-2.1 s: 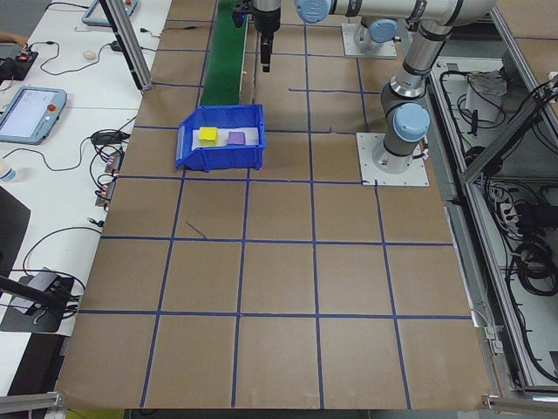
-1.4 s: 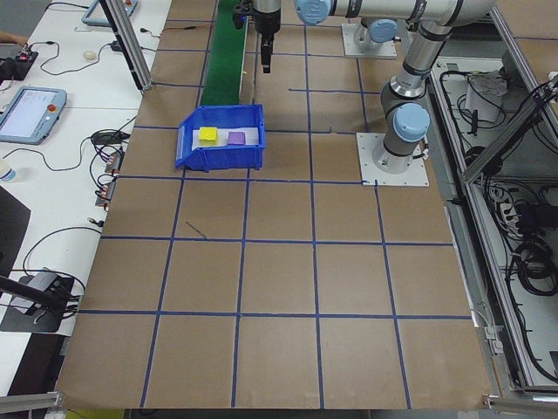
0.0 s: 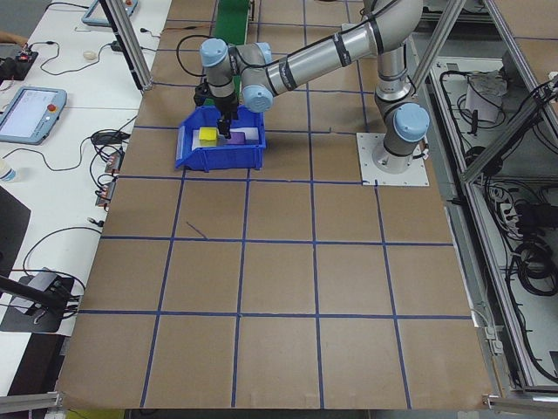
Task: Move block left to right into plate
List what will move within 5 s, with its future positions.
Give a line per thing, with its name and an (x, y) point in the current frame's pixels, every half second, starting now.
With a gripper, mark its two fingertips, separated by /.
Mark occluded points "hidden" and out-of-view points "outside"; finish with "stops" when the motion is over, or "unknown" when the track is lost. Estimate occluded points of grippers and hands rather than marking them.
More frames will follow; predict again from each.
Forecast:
purple block: (236, 140) (236, 140) (236, 138) (232, 119) (227, 100) (223, 82) (223, 85) (223, 88) (222, 82) (221, 79) hidden
right gripper: (227, 140)/(224, 130) (229, 143)/(226, 134) (231, 144)/(228, 137) (227, 125)/(225, 117) (224, 105)/(222, 98) (221, 86)/(219, 79) (218, 87)/(218, 79) (215, 91)/(216, 81) (207, 113)/(207, 102) (203, 133)/(203, 122) (204, 143)/(203, 132)

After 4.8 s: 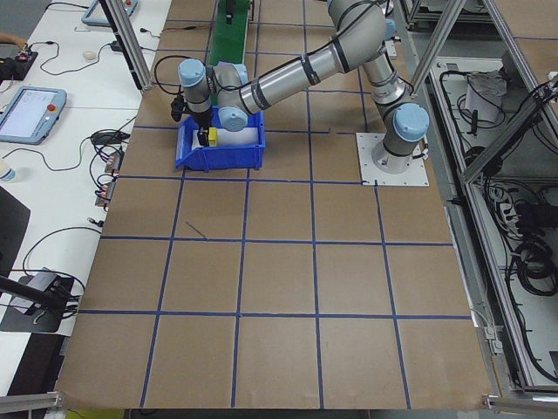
yellow block: (208, 136) (206, 129) (205, 121) (215, 101) (223, 83) (221, 86) (219, 88) (219, 85) (220, 79) (221, 73) (222, 67)
right gripper: (204, 146)/(203, 134) (203, 136)/(202, 127) (203, 126)/(202, 118) (213, 105)/(212, 97) (222, 88)/(220, 80) (218, 92)/(218, 83) (215, 96)/(215, 85) (224, 89)/(224, 79) (239, 76)/(240, 67) (253, 65)/(254, 58) (258, 67)/(258, 61)
left gripper: (228, 24)/(230, 22) (226, 31)/(232, 28) (224, 37)/(234, 33) outside outside outside outside outside outside outside outside

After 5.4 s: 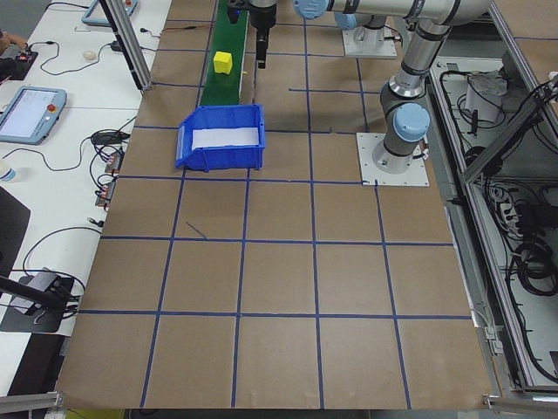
yellow block: (222, 63) (223, 58) (224, 53) (225, 48) (226, 44) (226, 39) (227, 37) hidden hidden hidden hidden

